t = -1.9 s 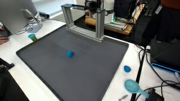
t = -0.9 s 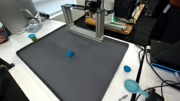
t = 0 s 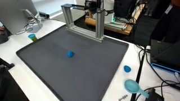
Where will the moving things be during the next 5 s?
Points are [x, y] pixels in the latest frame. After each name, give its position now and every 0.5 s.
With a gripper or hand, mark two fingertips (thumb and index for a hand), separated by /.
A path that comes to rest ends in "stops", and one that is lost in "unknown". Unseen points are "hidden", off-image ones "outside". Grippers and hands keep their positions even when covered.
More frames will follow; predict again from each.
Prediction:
wooden roller: [91, 19] [91, 19] [91, 19] [91, 19] [91, 19] [90, 19] [90, 19] [87, 19] [79, 19] [72, 21] [70, 26]
human hand on the left: [2, 30]/[4, 29] [2, 30]/[4, 29] [1, 33]/[2, 32] [2, 29]/[4, 28] [2, 29]/[4, 28] [2, 31]/[4, 29] [2, 31]/[4, 29] [2, 31]/[4, 29] [1, 31]/[4, 29] [0, 30]/[2, 29] [1, 30]/[2, 29]
gripper: outside outside/[91, 2] [85, 1]/[93, 4] [85, 3]/[93, 6] [86, 6]/[92, 8] [86, 4]/[93, 6] [87, 6]/[91, 7] [86, 6]/[89, 7] [76, 3]/[80, 5] [67, 6]/[71, 7] [66, 9]/[70, 10]

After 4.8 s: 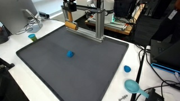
wooden roller: [71, 22] [69, 31] [66, 40] [67, 43] [68, 46] [67, 47] [67, 51] [62, 50] [67, 47] stops
human hand on the left: [0, 30]/[1, 29] [1, 30]/[3, 29] [1, 31]/[4, 30] [1, 30]/[4, 29] [2, 29]/[4, 28] [3, 37]/[6, 38] [5, 38]/[7, 38] stops
gripper: [66, 7]/[71, 8] [65, 15]/[70, 17] [62, 24]/[67, 25] [63, 29]/[68, 30] [64, 33]/[69, 35] [63, 35]/[68, 36] [63, 38]/[68, 40] [59, 37]/[63, 39] [64, 33]/[69, 34] [65, 34]/[70, 36] [65, 35]/[69, 37]

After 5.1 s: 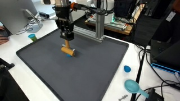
gripper: [64, 36]/[69, 37] [63, 39]/[68, 40] [63, 38]/[67, 40] [69, 35]/[74, 36] [67, 34]/[72, 35] [67, 33]/[71, 34] [66, 33]/[71, 34] [67, 33]/[72, 35] [65, 33]/[70, 35] [66, 35]/[71, 37] [67, 36]/[72, 38]

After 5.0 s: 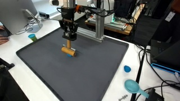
wooden roller: [69, 49] [69, 49] [69, 49] [70, 48] [70, 48] [71, 48] [71, 47] [72, 45] [71, 44] [68, 42] [69, 43]
blue play dough lump: [70, 54] [70, 54] [70, 53] [71, 53] [71, 53] [71, 52] [71, 52] stops
gripper: [67, 36]/[72, 38] [66, 37]/[72, 39] [67, 37]/[72, 38] [67, 37]/[72, 38] [67, 36]/[73, 38] [68, 36]/[73, 38] [68, 36]/[73, 38] [67, 35]/[72, 36] [67, 33]/[71, 34] [61, 27]/[66, 28] [64, 30]/[69, 31]

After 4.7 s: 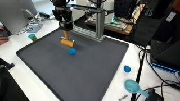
wooden roller: [67, 40] [70, 45] [71, 47] [71, 49] [70, 50] [68, 52] [63, 55] [59, 47] [65, 41] [75, 42] [78, 44]
gripper: [63, 27]/[67, 28] [66, 32]/[70, 33] [67, 36]/[71, 37] [67, 37]/[71, 39] [66, 38]/[69, 40] [65, 39]/[68, 41] [63, 41]/[64, 43] [55, 35]/[58, 37] [57, 21]/[63, 21] [70, 30]/[77, 29] [71, 33]/[77, 32]

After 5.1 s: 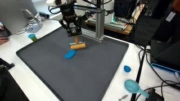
wooden roller: [78, 44] [76, 41] [71, 41] [66, 43] [67, 45] [70, 47] [73, 49] [74, 50] [74, 50] [72, 49] [71, 48]
human hand on the right: outside outside outside outside outside outside outside [167, 1]/[163, 1] [160, 1]/[157, 3] outside outside
gripper: [72, 33]/[78, 32] [70, 30]/[76, 28] [64, 30]/[70, 28] [60, 31]/[66, 28] [62, 35]/[67, 32] [65, 38]/[70, 35] [68, 40]/[72, 37] [69, 41]/[74, 38] [69, 41]/[74, 38] [68, 41]/[72, 38] [66, 40]/[70, 37]

